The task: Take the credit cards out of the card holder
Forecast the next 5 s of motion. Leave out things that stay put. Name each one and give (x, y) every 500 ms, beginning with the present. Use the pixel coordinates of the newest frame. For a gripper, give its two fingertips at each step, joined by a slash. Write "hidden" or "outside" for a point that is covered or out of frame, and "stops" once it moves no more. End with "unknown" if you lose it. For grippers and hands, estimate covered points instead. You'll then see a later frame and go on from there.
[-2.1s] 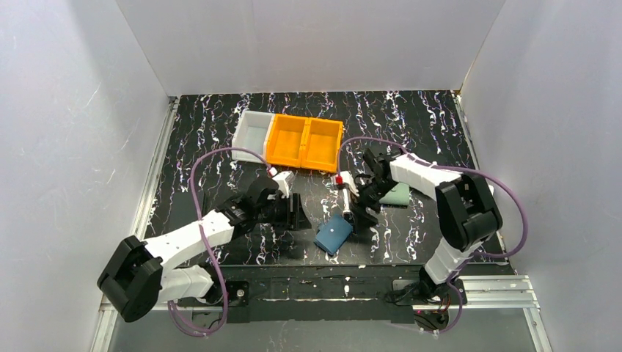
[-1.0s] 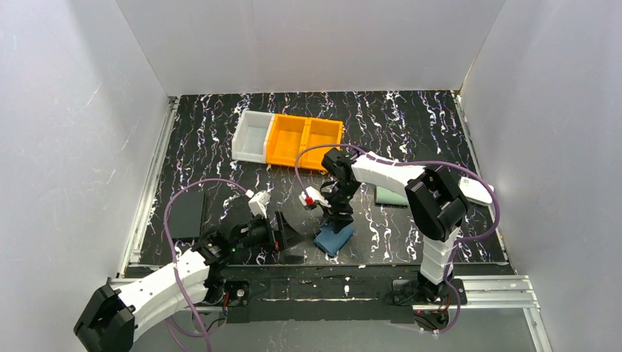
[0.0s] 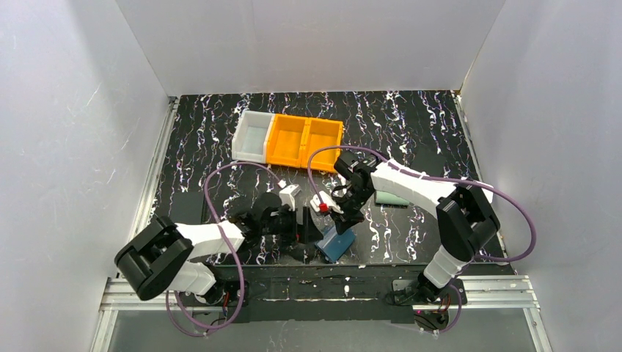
blue card holder: (335, 243) (335, 243) (334, 241) (330, 234) (327, 232) (322, 230) (316, 229) stops
left gripper: (323, 237)/(317, 239) (328, 234)/(322, 238) (322, 226)/(320, 229) (318, 219)/(316, 221) (316, 219)/(314, 221) (300, 222)/(298, 224) (295, 223)/(293, 227) (320, 228)/(315, 232) (346, 246)/(338, 248) (325, 236)/(322, 240) (324, 235)/(321, 239)
right gripper: (339, 232)/(344, 229) (339, 232)/(344, 229) (342, 232)/(347, 229) (343, 232)/(350, 229) (352, 233)/(368, 231) (355, 239)/(374, 239) (348, 233)/(363, 233) (342, 217)/(348, 218) (336, 215)/(342, 216) stops

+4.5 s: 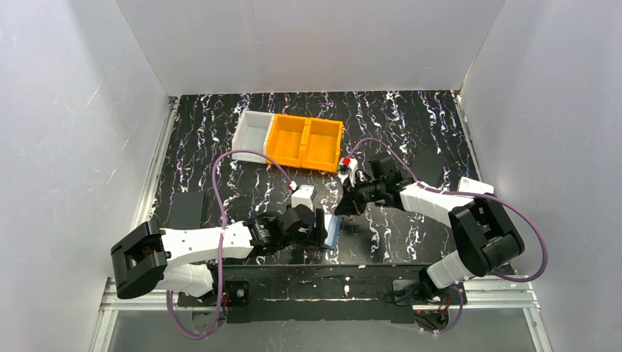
left gripper: (326, 236)/(322, 240) (325, 235)/(321, 239) (323, 233)/(320, 237) (321, 233)/(317, 237) (316, 235)/(311, 238) (315, 235)/(309, 238) (317, 237)/(308, 240) (313, 240)/(306, 242) (310, 241)/(304, 243) stops
right gripper: (334, 214)/(340, 214) (335, 213)/(341, 214) (335, 212)/(341, 213) (333, 215)/(339, 216) (326, 226)/(331, 226) (318, 230)/(324, 228) (311, 229)/(317, 226) stops

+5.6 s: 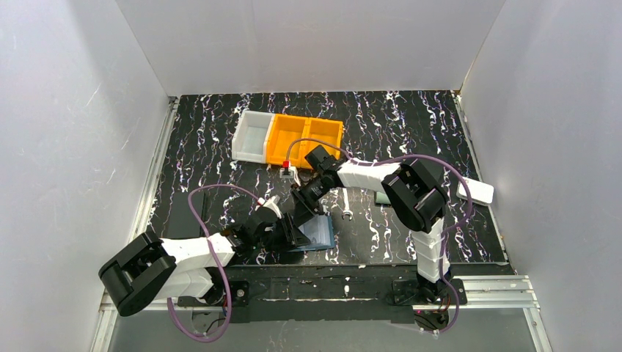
left gripper: (311, 241)/(304, 243) (308, 242)/(302, 244) (303, 240)/(297, 244) (294, 236)/(290, 241) (301, 229)/(296, 233) (303, 230)/(297, 234) (302, 234)/(296, 238) (301, 237)/(296, 240) stops
right gripper: (295, 220)/(302, 218) (296, 223)/(303, 221) (305, 233)/(311, 230) (306, 233)/(312, 230) (305, 233)/(311, 230) (306, 233)/(312, 230) (314, 236)/(320, 232) (319, 238)/(326, 233) (319, 236)/(325, 232) stops

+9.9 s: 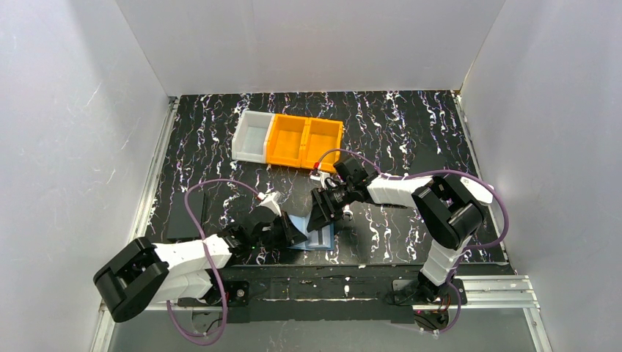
blue card holder: (309, 233) (308, 232) (312, 230) (315, 228) (320, 228) (323, 229) (326, 226) stops
left gripper: (308, 237)/(303, 240) (309, 238)/(304, 241) (313, 230)/(304, 236) (319, 227)/(308, 232) (323, 220)/(310, 229) (332, 220)/(317, 227) stops
right gripper: (308, 231)/(316, 228) (313, 230)/(319, 228) (320, 226)/(325, 224) (326, 225)/(330, 224) (333, 223)/(337, 222) (336, 223)/(341, 221) (337, 222)/(342, 220) stops

